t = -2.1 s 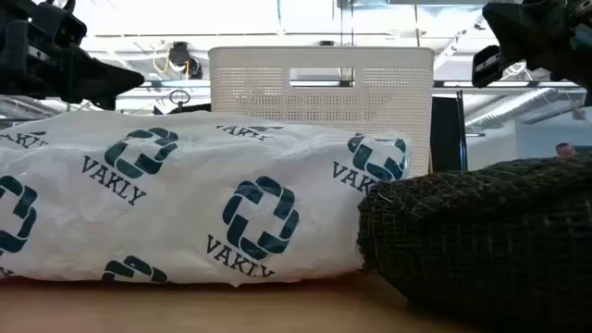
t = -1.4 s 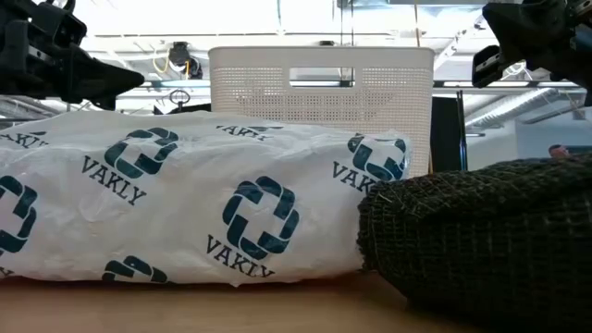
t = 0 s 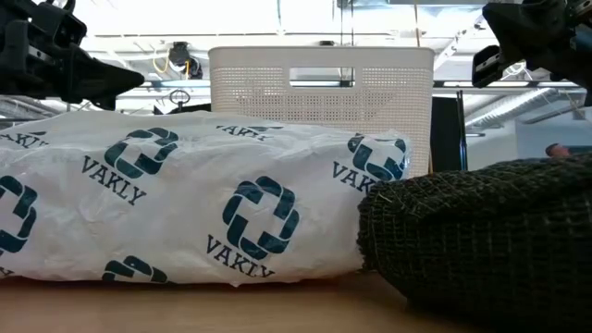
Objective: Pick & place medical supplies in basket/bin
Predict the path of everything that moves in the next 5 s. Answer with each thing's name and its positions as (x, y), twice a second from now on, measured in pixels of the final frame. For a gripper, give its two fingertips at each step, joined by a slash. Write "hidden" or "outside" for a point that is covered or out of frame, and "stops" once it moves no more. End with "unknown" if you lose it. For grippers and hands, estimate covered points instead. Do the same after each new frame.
robot's left gripper: (144, 80)/(142, 79) (144, 81)/(142, 79) (144, 81)/(142, 79) (144, 81)/(142, 79) (144, 81)/(142, 79) (144, 81)/(142, 79) (144, 81)/(142, 78) (140, 67)/(137, 64) outside outside outside
robot's right gripper: (493, 45)/(493, 45) (493, 45)/(493, 45) (493, 45)/(493, 45) (493, 45)/(493, 45) (493, 45)/(493, 45) (493, 45)/(493, 45) (493, 45)/(493, 45) (494, 40)/(494, 40) (496, 35)/(496, 35) (492, 49)/(492, 49) (471, 59)/(471, 59)

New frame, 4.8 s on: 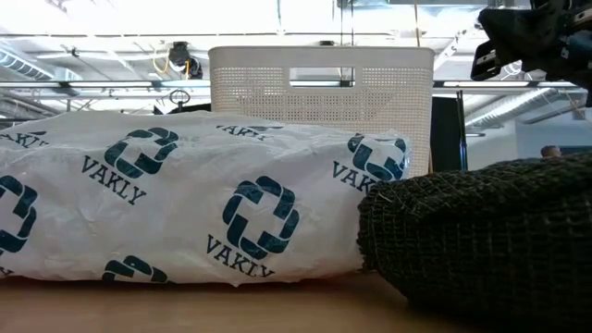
white VAKLY gauze package: (192, 198) (192, 198) (197, 203) (201, 197) (206, 148) (224, 114) (263, 105) (301, 95) hidden hidden hidden
black bandage roll: (490, 242) (490, 242) (492, 242) (493, 241) (487, 234) (484, 233) (488, 242) (492, 252) stops
pill bottle with white cap: hidden hidden hidden hidden hidden hidden hidden (384, 223) (356, 222) (324, 221) (329, 222)
robot's left gripper: outside (225, 65)/(185, 7) (208, 151)/(132, 155) (187, 232)/(135, 275) (127, 148)/(126, 147) outside outside outside (326, 156)/(326, 156) (336, 152)/(338, 154) (267, 41)/(269, 40)
robot's right gripper: (486, 51)/(486, 51) (468, 60)/(468, 60) (469, 57)/(469, 57) (469, 57)/(469, 57) (469, 58)/(469, 58) (469, 57)/(469, 57) (474, 54)/(474, 54) (472, 52)/(472, 52) (473, 50)/(473, 50) (465, 74)/(465, 74) (465, 71)/(465, 71)

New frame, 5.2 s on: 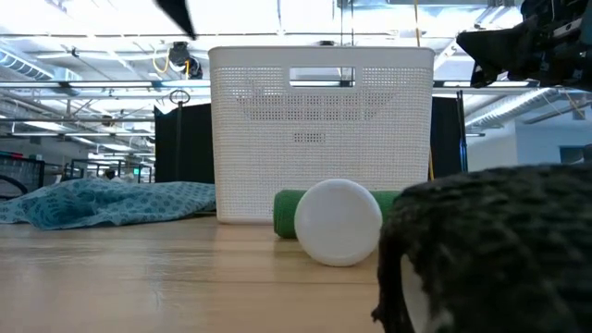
pill bottle with white cap: (339, 222) (372, 223) (402, 223) (418, 223) (406, 223) (395, 223) (384, 223) (371, 223) stops
robot's left gripper: (196, 43)/(196, 43) (210, 43)/(210, 43) (183, 64)/(183, 64) (185, 70)/(185, 69) (185, 74)/(186, 72) stops
robot's right gripper: (465, 71)/(465, 71) (466, 68)/(466, 68) (460, 73)/(460, 73) (463, 6)/(453, 15) outside/(443, 10) (522, 99)/(474, 127) outside/(527, 171) outside/(540, 229) outside/(564, 302) (547, 85)/(501, 102) outside

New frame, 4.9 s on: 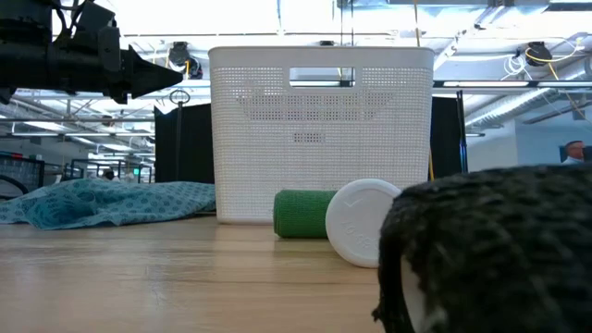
amber pill bottle with white cap: hidden hidden hidden hidden (323, 95) (321, 128) hidden hidden hidden hidden hidden
robot's left gripper: (185, 77)/(185, 76) (185, 80)/(185, 79) (185, 82)/(185, 81) (185, 95)/(185, 95) (183, 110)/(184, 110) (183, 113)/(183, 113) (184, 108)/(184, 108) stops
robot's right gripper: outside outside outside outside (316, 122)/(312, 120) (310, 142)/(310, 140) (321, 193)/(320, 191) (321, 188)/(320, 184) (334, 120)/(335, 116) outside (443, 23)/(443, 23)

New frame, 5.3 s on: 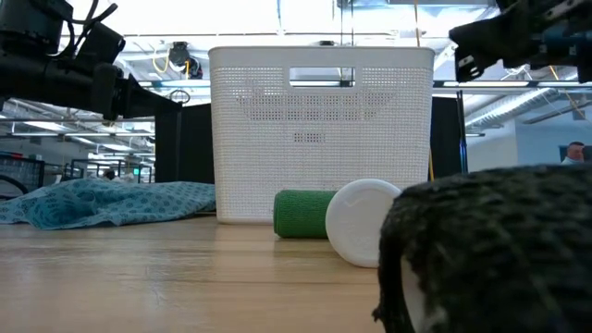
green bandage roll: (339, 215) (339, 215) (339, 215) (339, 215) (339, 215) (337, 215) (327, 157) (314, 70) (172, 9) hidden hidden
robot's left gripper: (184, 107)/(184, 107) (187, 86)/(187, 85) (250, 7)/(250, 7) (328, 69)/(324, 76) (334, 158)/(321, 181) (332, 227)/(317, 250) (318, 213)/(315, 215) outside outside (181, 8)/(184, 4) (296, 30)/(298, 30)
robot's right gripper: (457, 44)/(457, 44) (462, 47)/(462, 47) (463, 47)/(463, 47) (467, 43)/(467, 43) (475, 35)/(475, 35) (472, 41)/(472, 41) (471, 41)/(471, 41) (470, 45)/(470, 45) (470, 48)/(470, 48) (471, 32)/(471, 32) (472, 23)/(472, 23)

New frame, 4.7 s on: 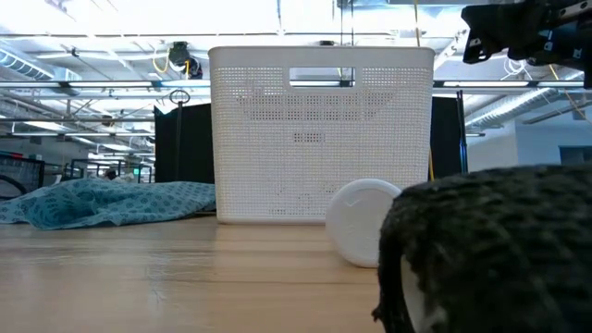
white perforated plastic basket: (322, 134) (322, 134) (322, 134) (317, 133) (308, 133) stops
robot's left gripper: outside (316, 97)/(318, 98) (308, 162)/(310, 162) (291, 197)/(293, 198) (297, 187)/(306, 186) (290, 98)/(297, 94) (231, 5)/(231, 5) (182, 63)/(182, 63) (173, 61)/(173, 61) (150, 50)/(150, 50) (149, 78)/(149, 78)
robot's right gripper: (471, 25)/(471, 25) (472, 22)/(472, 22) (472, 21)/(472, 21) (473, 17)/(473, 17) (473, 15)/(473, 15) (473, 18)/(473, 18) (473, 17)/(473, 17) (473, 17)/(473, 17) (473, 18)/(473, 18) (477, 14)/(477, 14) (475, 20)/(475, 20)

